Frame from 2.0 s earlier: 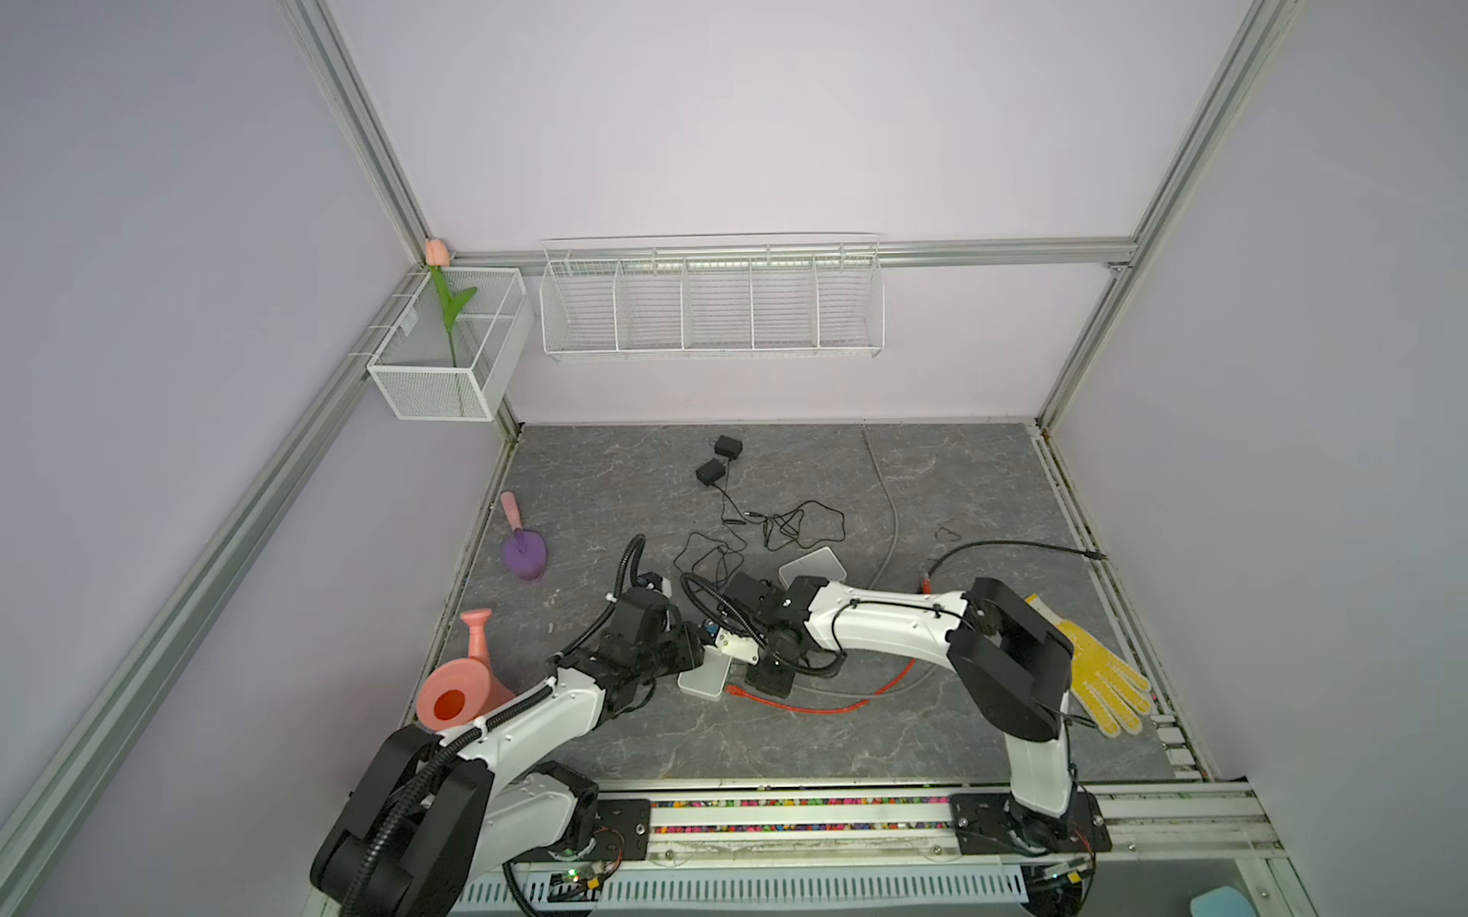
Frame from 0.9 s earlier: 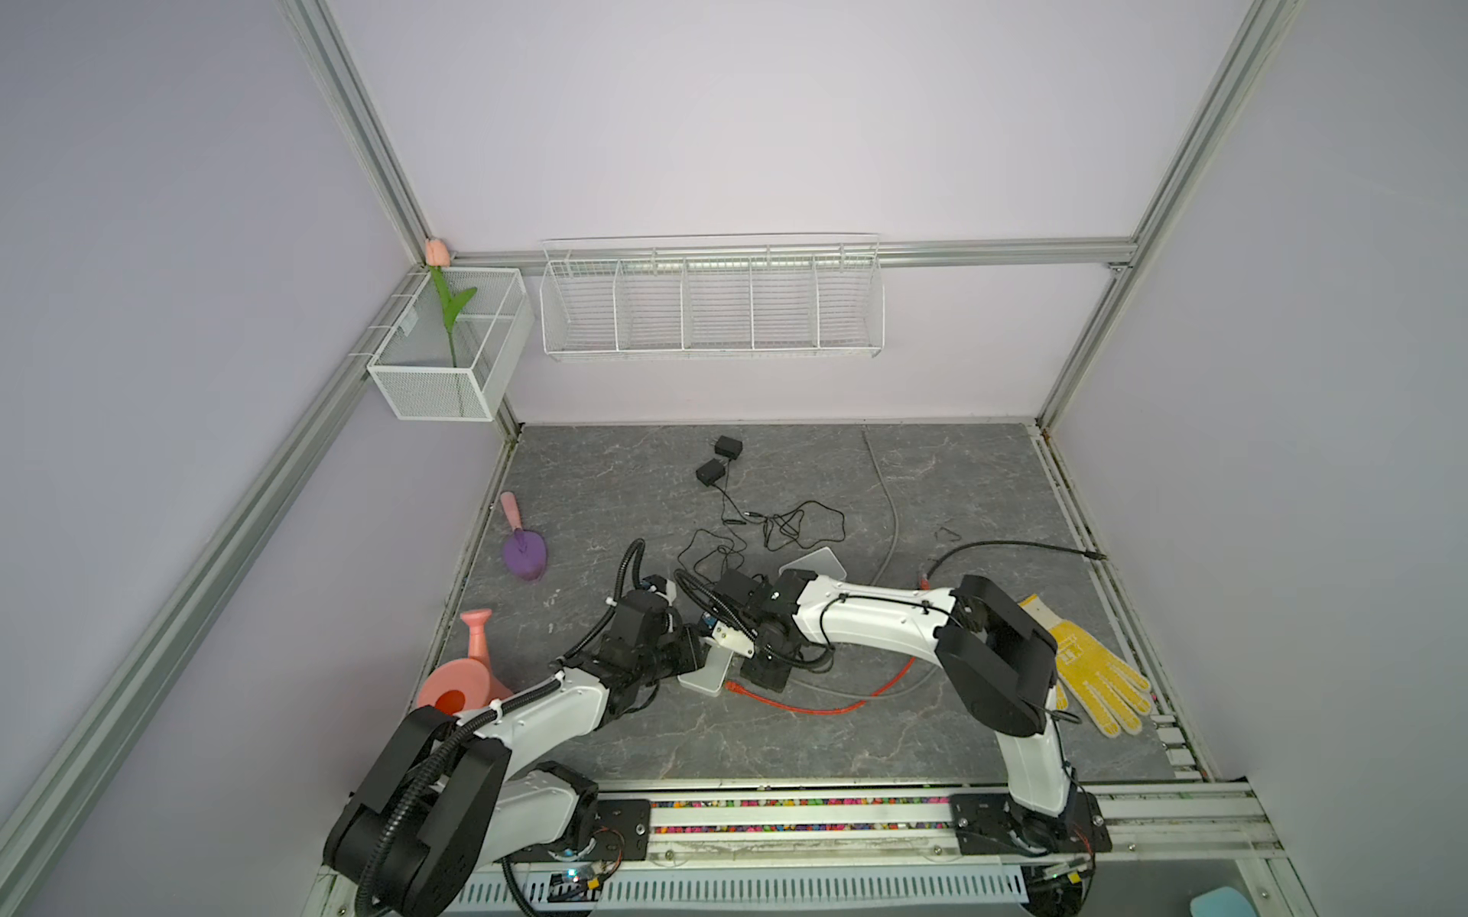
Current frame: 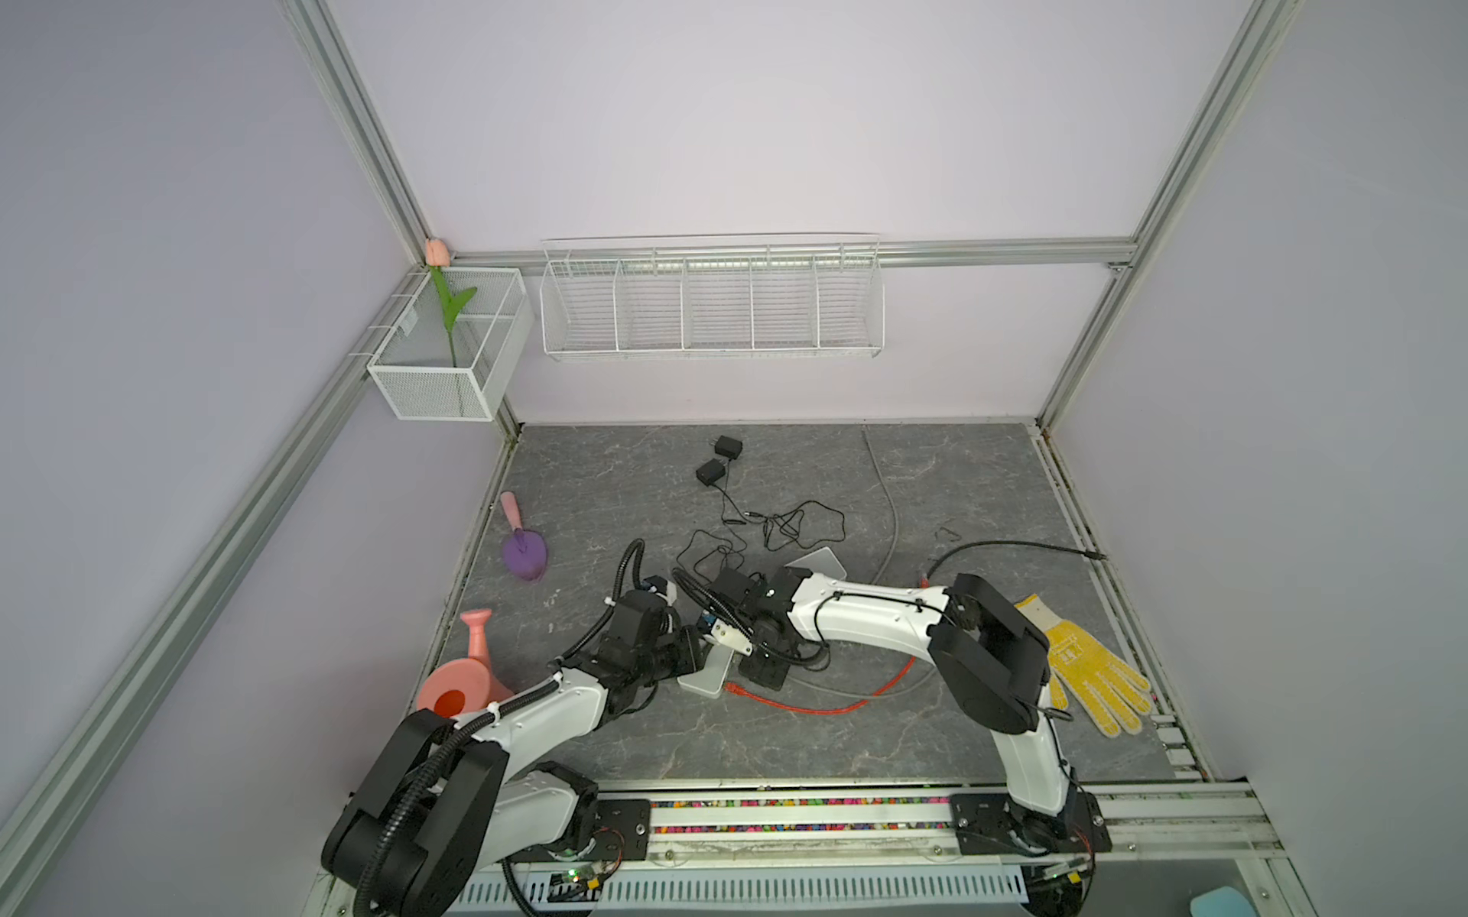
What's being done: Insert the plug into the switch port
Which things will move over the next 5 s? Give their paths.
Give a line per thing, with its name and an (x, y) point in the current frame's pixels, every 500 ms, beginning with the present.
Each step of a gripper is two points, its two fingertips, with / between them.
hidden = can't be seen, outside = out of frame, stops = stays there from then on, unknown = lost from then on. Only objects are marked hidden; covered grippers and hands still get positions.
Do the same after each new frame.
white network switch with red cable: (707, 667) (707, 667) (711, 665) (713, 665) (724, 656) (728, 652) (731, 651) (734, 651) (736, 653) (723, 663) (723, 658)
robot's left gripper: (691, 648)/(711, 643) (692, 646)/(712, 641) (695, 647)/(714, 643) (697, 647)/(717, 644) (709, 642)/(729, 641) (716, 639)/(736, 639) (719, 638)/(738, 639) (723, 636)/(742, 637) (719, 641)/(742, 643) (694, 650)/(729, 649) (723, 643)/(759, 649)
robot's right gripper: (765, 670)/(766, 667) (765, 670)/(767, 667) (764, 668)/(766, 665) (763, 669)/(765, 665) (771, 658)/(773, 655) (777, 653)/(778, 650) (777, 652)/(779, 649) (780, 650)/(781, 647) (779, 653)/(781, 646) (749, 669)/(756, 652) (768, 608)/(786, 581)

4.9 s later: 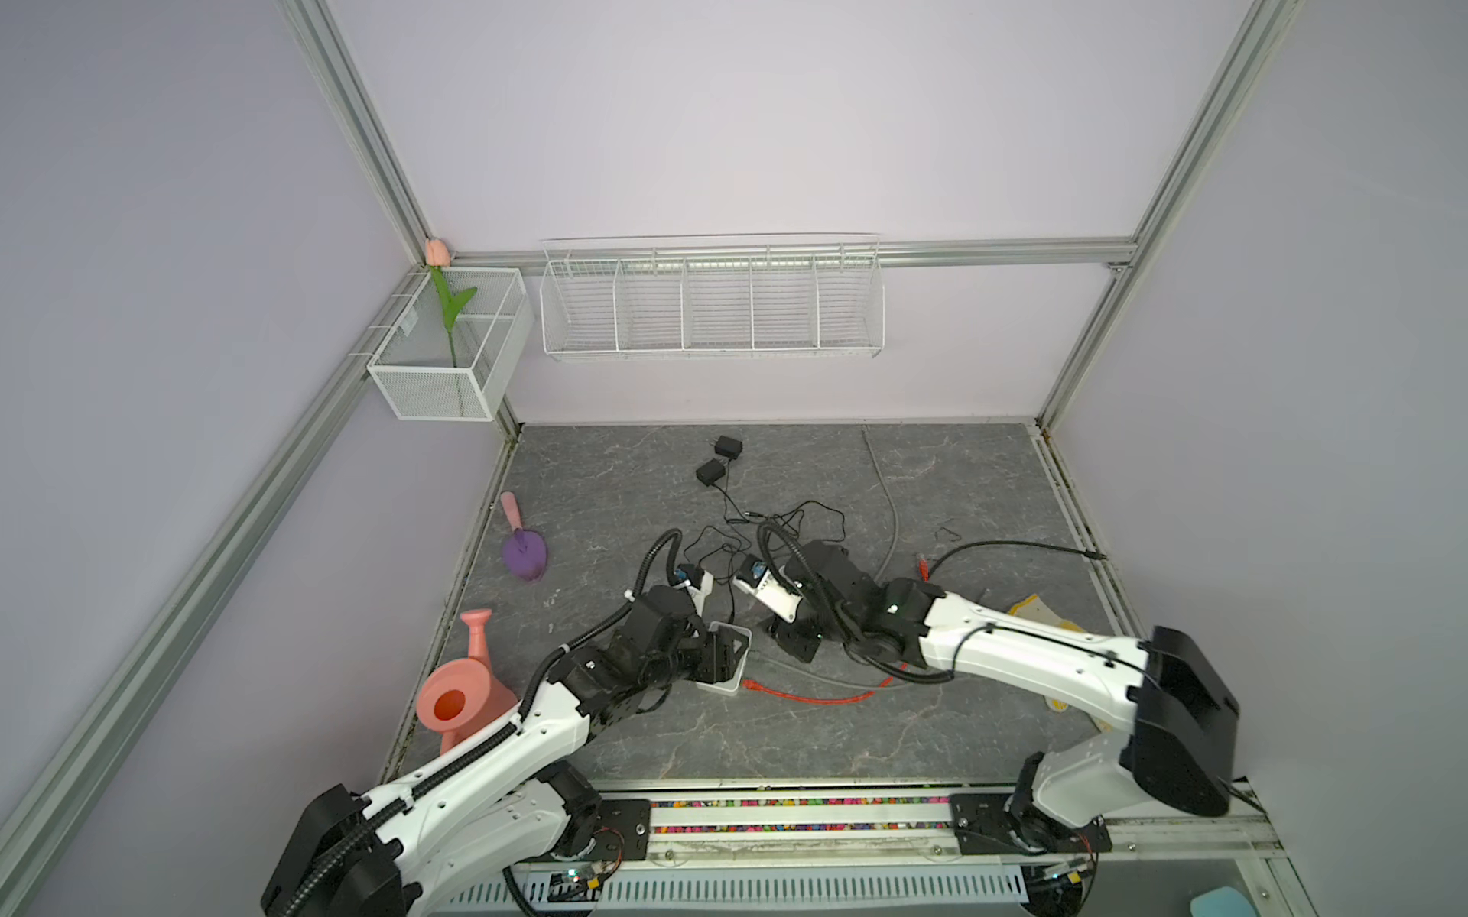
white network switch with red cable: (723, 658) hidden hidden (667, 624) (674, 621) hidden (631, 591) hidden hidden hidden hidden
red ethernet cable: (874, 690) (867, 690) (839, 689) (819, 688) (819, 688) (815, 686) (784, 670) (774, 667) (768, 658) (750, 624) (738, 613)
grey ethernet cable: (862, 685) (856, 686) (830, 688) (812, 690) (812, 690) (809, 688) (785, 674) (780, 672) (776, 663) (756, 631) (744, 620)
thin black power cord: (716, 546) (715, 547) (711, 544) (709, 541) (709, 541) (707, 539) (691, 527) (688, 525) (686, 525) (656, 517) (630, 512)
robot's left gripper: (709, 638)/(746, 642) (749, 671)/(786, 675) (670, 618)/(708, 604) (658, 589)/(692, 577) (692, 641)/(726, 631) (686, 631)/(722, 619) (590, 578)/(622, 554) (645, 561)/(678, 547) (654, 606)/(686, 590) (622, 590)/(652, 570) (599, 579)/(628, 557)
robot's right gripper: (761, 625)/(776, 599) (811, 596)/(836, 571) (823, 600)/(848, 575) (850, 597)/(883, 578) (845, 609)/(878, 593) (842, 609)/(876, 594) (846, 610)/(879, 597) (863, 604)/(895, 600) (860, 584)/(892, 582) (883, 571)/(916, 572) (900, 558)/(932, 560)

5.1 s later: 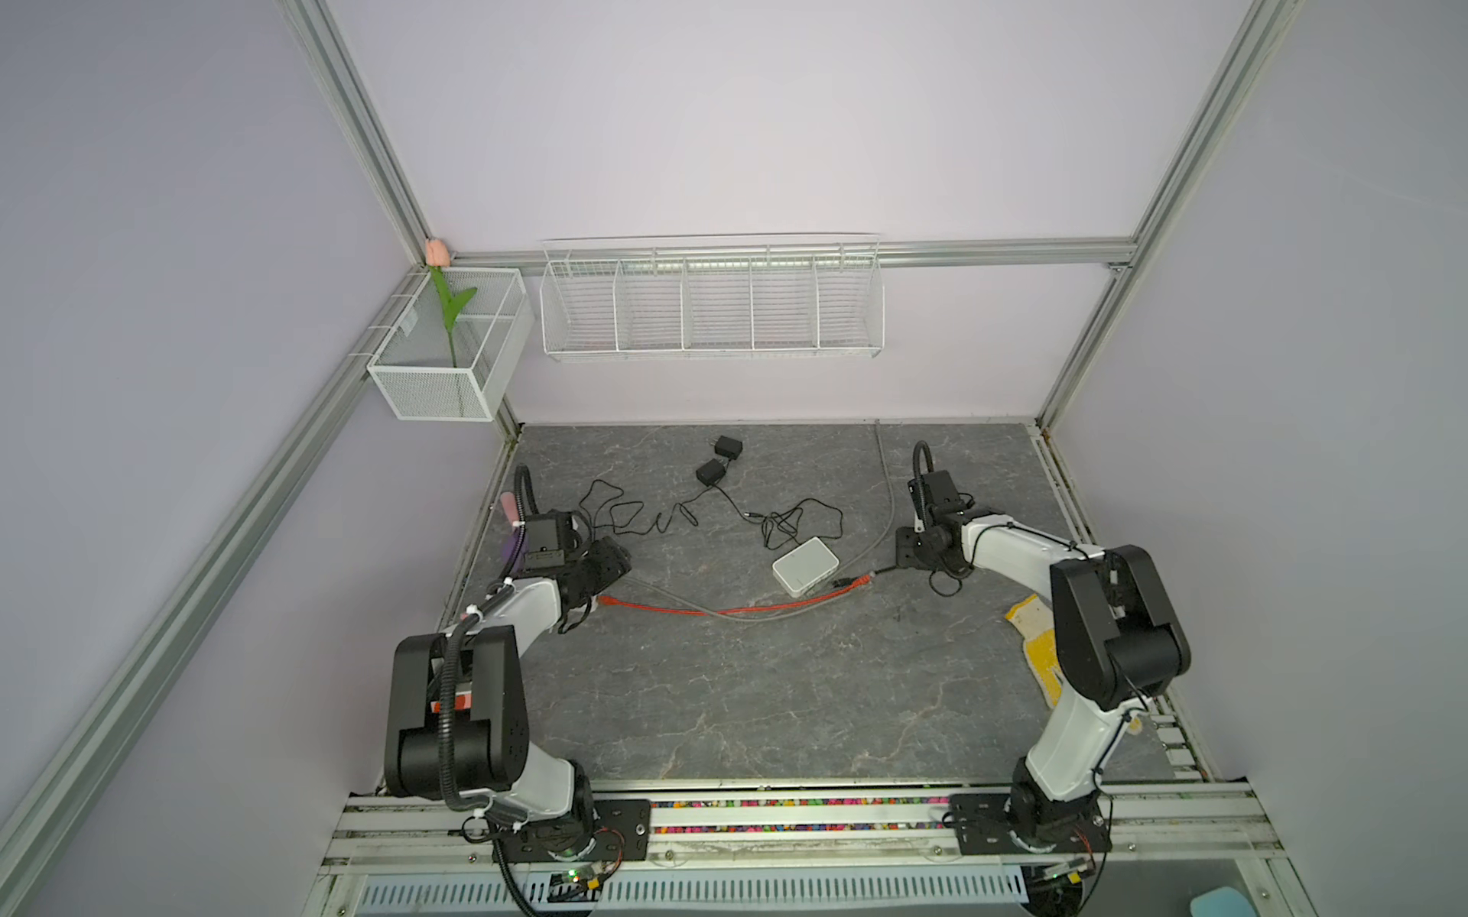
white network switch with red cable: hidden (585, 575) (587, 575) (596, 576) (614, 579) (622, 583) (623, 586) (622, 587) (622, 587) hidden hidden
white network switch: (805, 566) (805, 566) (805, 566) (805, 566) (805, 566) (805, 566) (805, 566) (805, 566) (798, 570) (780, 579) (763, 587)
red ethernet cable: (736, 612) (736, 612) (738, 614) (747, 629) (760, 650) (766, 659) (766, 666) (762, 677) (754, 681) stops
grey ethernet cable: (743, 619) (743, 619) (744, 620) (745, 621) hidden hidden hidden hidden (773, 693) stops
thin black power cord: (626, 511) (631, 511) (631, 511) (636, 510) (648, 509) (657, 510) stops
robot's left gripper: (599, 577)/(629, 555) (750, 563)/(785, 565) (777, 595)/(811, 603) (808, 615)/(836, 627) (820, 646)/(845, 661) (828, 668)/(851, 685) (828, 669)/(851, 685) (808, 683)/(837, 701) (729, 571)/(774, 581) (685, 575)/(729, 575) (667, 561)/(710, 556)
robot's right gripper: (900, 554)/(932, 556) (871, 537)/(902, 538) (860, 539)/(890, 536) (869, 531)/(889, 529) (877, 546)/(904, 544) (893, 572)/(926, 576) (878, 594)/(908, 601) (867, 556)/(892, 564) (850, 527)/(878, 528) (805, 548)/(830, 544) (777, 540)/(803, 534)

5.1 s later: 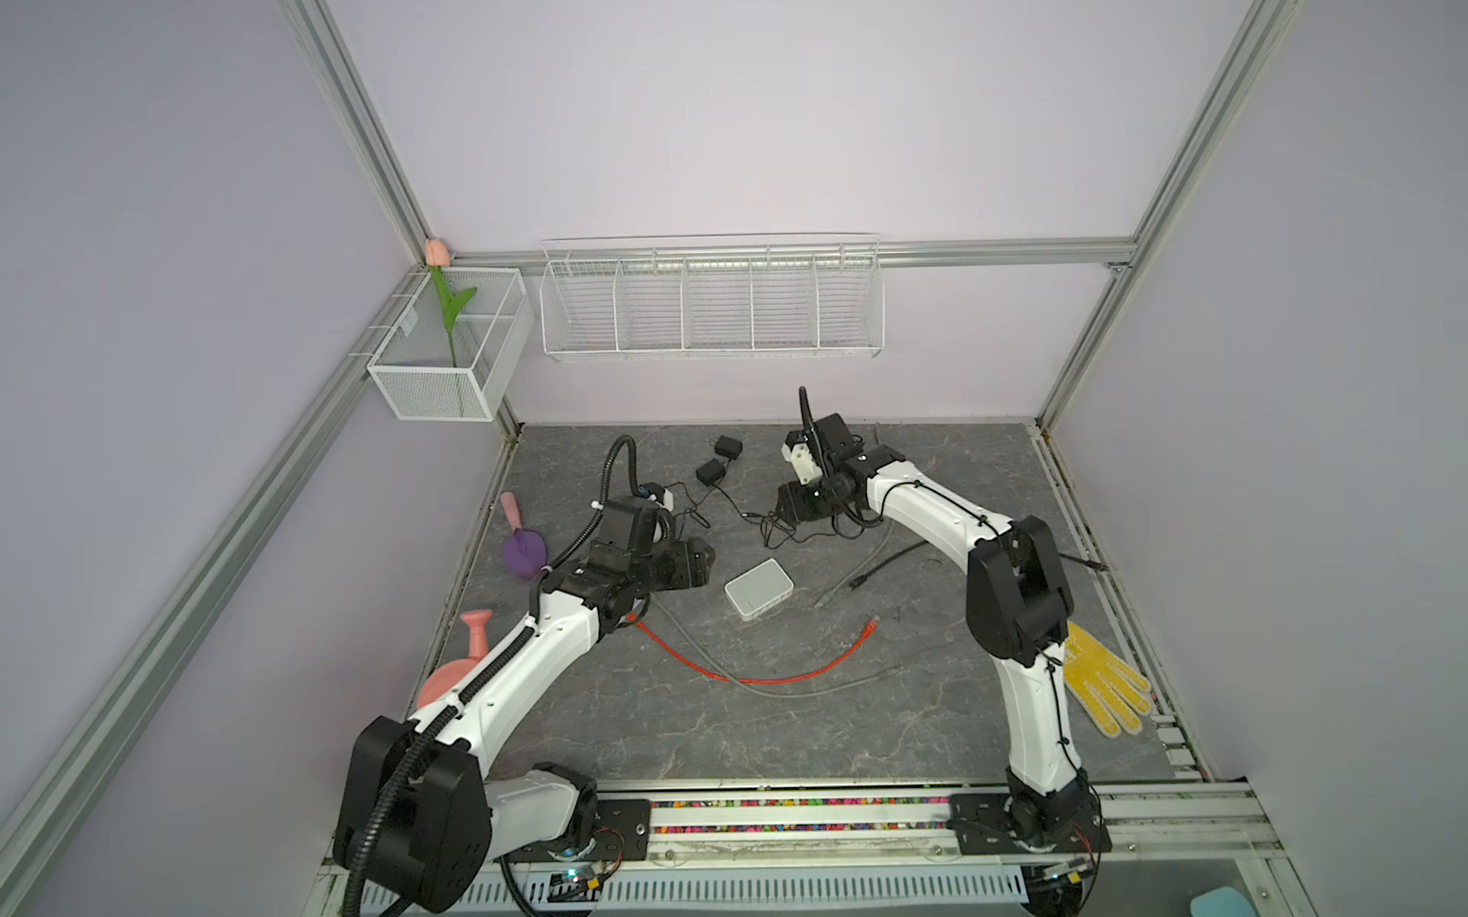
thin black power cord with plug: (789, 520) (787, 520) (786, 519) (788, 514) (806, 499) (817, 497) (815, 505) (811, 511) (810, 514) (780, 516) (772, 519)
robot's left gripper: (669, 559)/(712, 555) (669, 553)/(711, 550) (670, 558)/(710, 555) (678, 554)/(716, 553) (700, 546)/(734, 550) (755, 558)/(791, 577) (809, 539)/(844, 557) (846, 519)/(848, 520) (849, 526)/(850, 526) (810, 521)/(811, 521) (804, 519)/(805, 520)
robot's right gripper: (777, 512)/(803, 506) (776, 533)/(797, 520) (782, 526)/(785, 524) (800, 507)/(802, 505) (837, 457)/(840, 455) (826, 461)/(828, 460) (802, 473)/(805, 473) (808, 471)/(811, 470) (808, 459)/(834, 456) (849, 497)/(887, 478) (819, 575)/(850, 537)

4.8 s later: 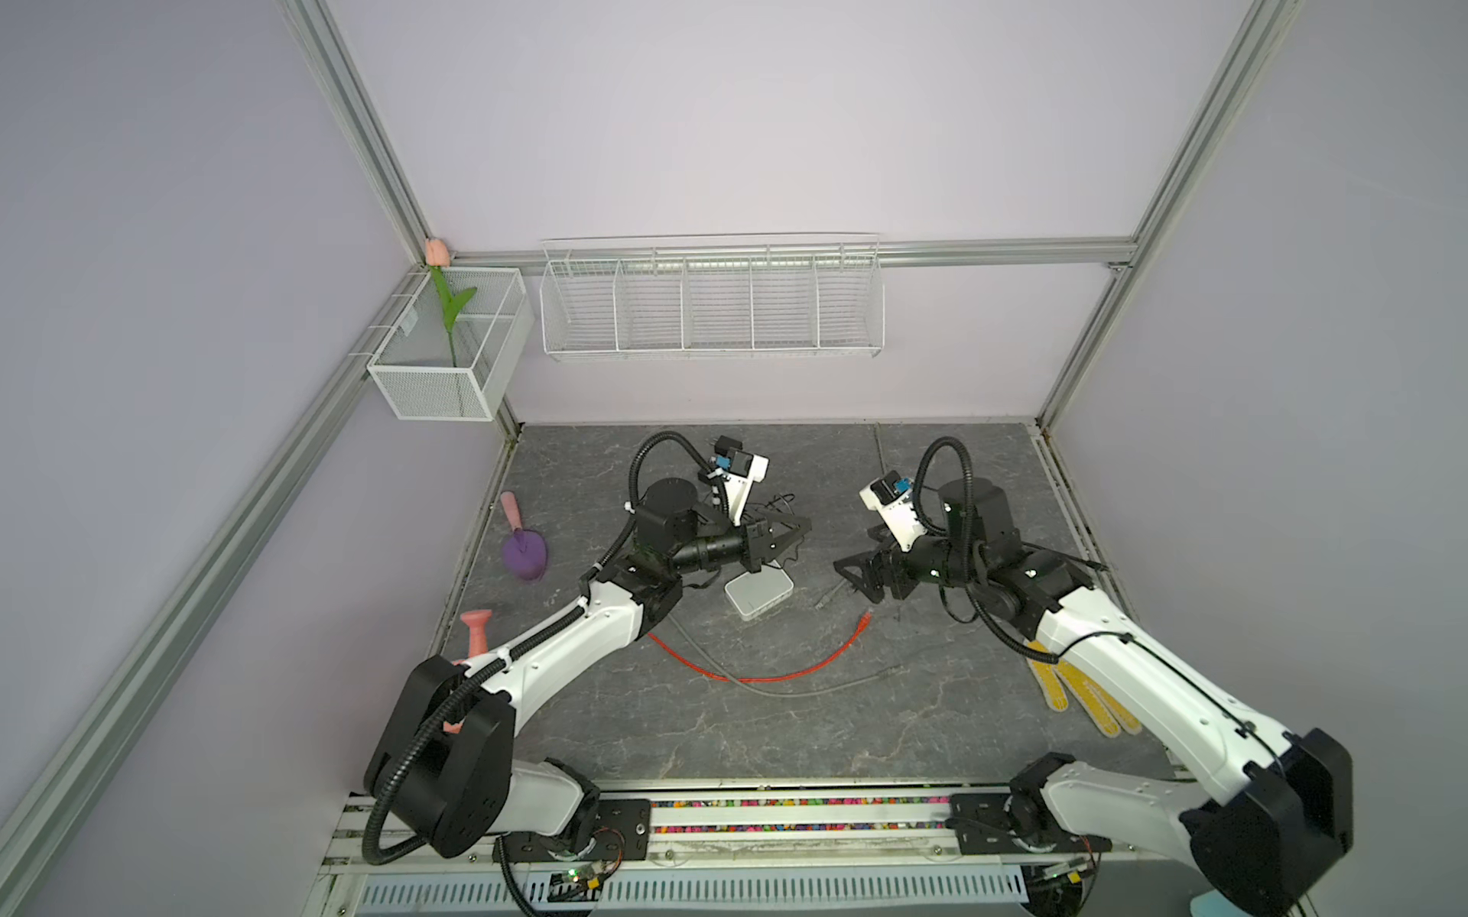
thin black power cord with plug: (775, 516) (768, 523) (757, 523) (760, 510) (764, 504) (766, 514) (757, 511) (752, 516) (749, 521) (757, 534) (793, 487)
robot's left gripper: (807, 524)/(808, 525) (800, 514)/(801, 515) (768, 502)/(797, 517) (740, 547)/(773, 564) (768, 548)/(776, 552) (792, 550)/(793, 551) (787, 534)/(788, 535) (785, 529)/(786, 530) (773, 533)/(774, 533) (743, 539)/(769, 551) (743, 532)/(784, 544)
robot's right gripper: (834, 566)/(869, 535) (788, 570)/(815, 531) (775, 533)/(777, 531) (786, 498)/(787, 498) (783, 513)/(784, 512) (812, 569)/(833, 535) (811, 627)/(829, 587) (782, 615)/(797, 579) (753, 588)/(754, 585) (792, 565)/(794, 563) (823, 380)/(826, 379)

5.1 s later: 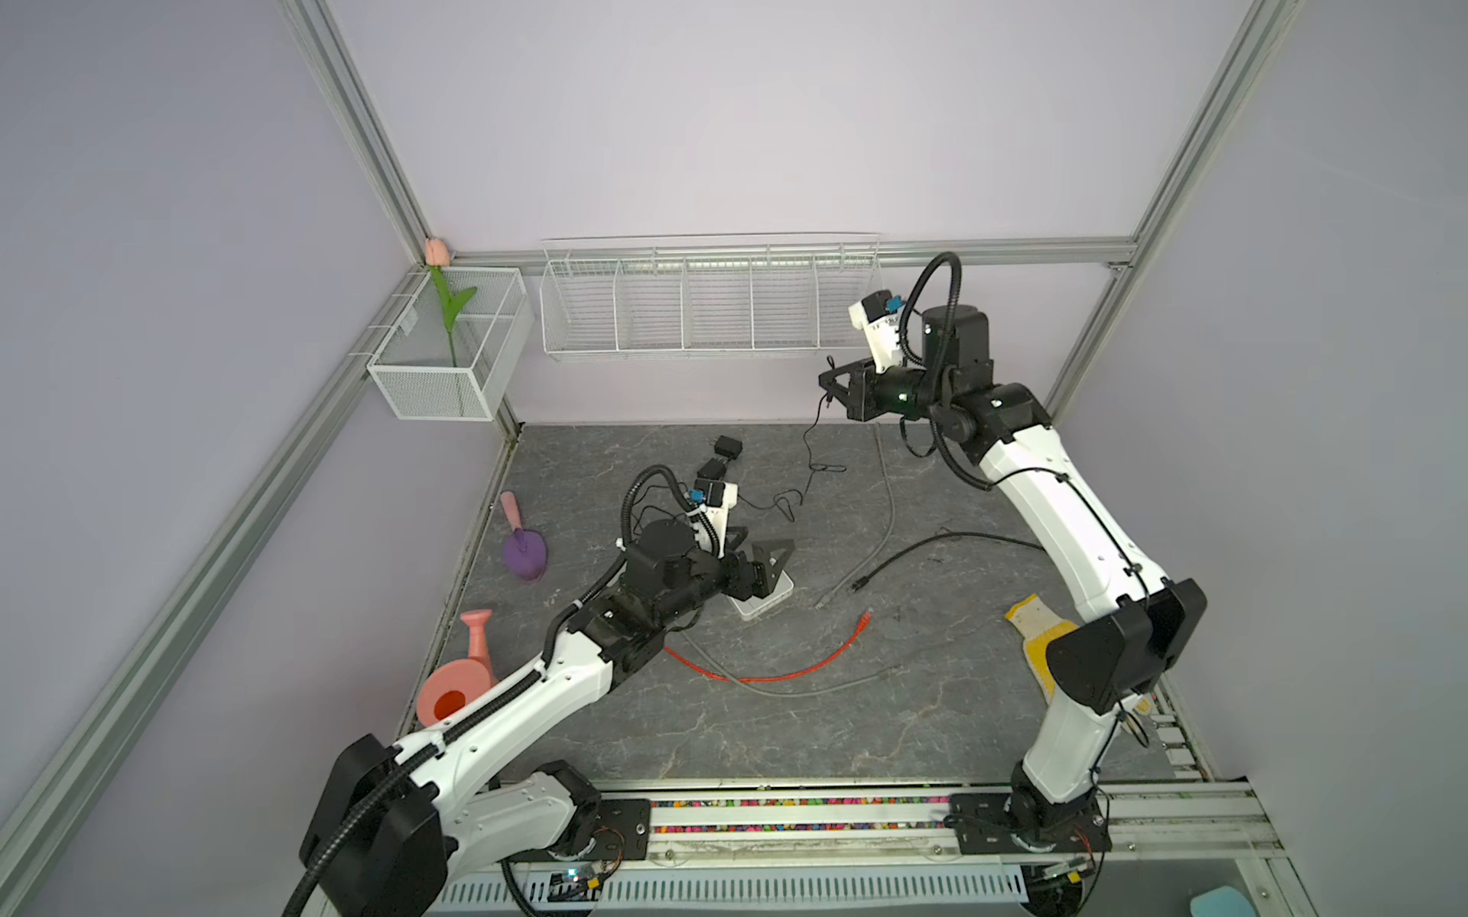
white network switch: (759, 589) (759, 589) (759, 589) (757, 591) (767, 606) (786, 604) (791, 612) (789, 631) (786, 640) stops
thin black power cord with plug: (803, 475) (799, 495) (798, 501) (804, 504) (794, 514) (778, 532) (770, 539) (764, 543) stops
robot's left gripper: (745, 532)/(789, 544) (739, 564)/(786, 574) (732, 578)/(780, 595) (749, 584)/(773, 595) (756, 593)/(784, 614) (780, 599)/(801, 635) (785, 592)/(803, 634) (785, 613)/(799, 665) (782, 620)/(796, 672) stops
robot's right gripper: (819, 384)/(822, 383) (811, 551)/(813, 551) (809, 538)/(812, 537) (814, 533)/(816, 532) (827, 519)/(829, 518) (802, 567)/(803, 565) (800, 561)/(801, 558) (787, 571)/(787, 567) (770, 585)/(770, 581) (781, 591)/(781, 587) (779, 603)/(779, 599)

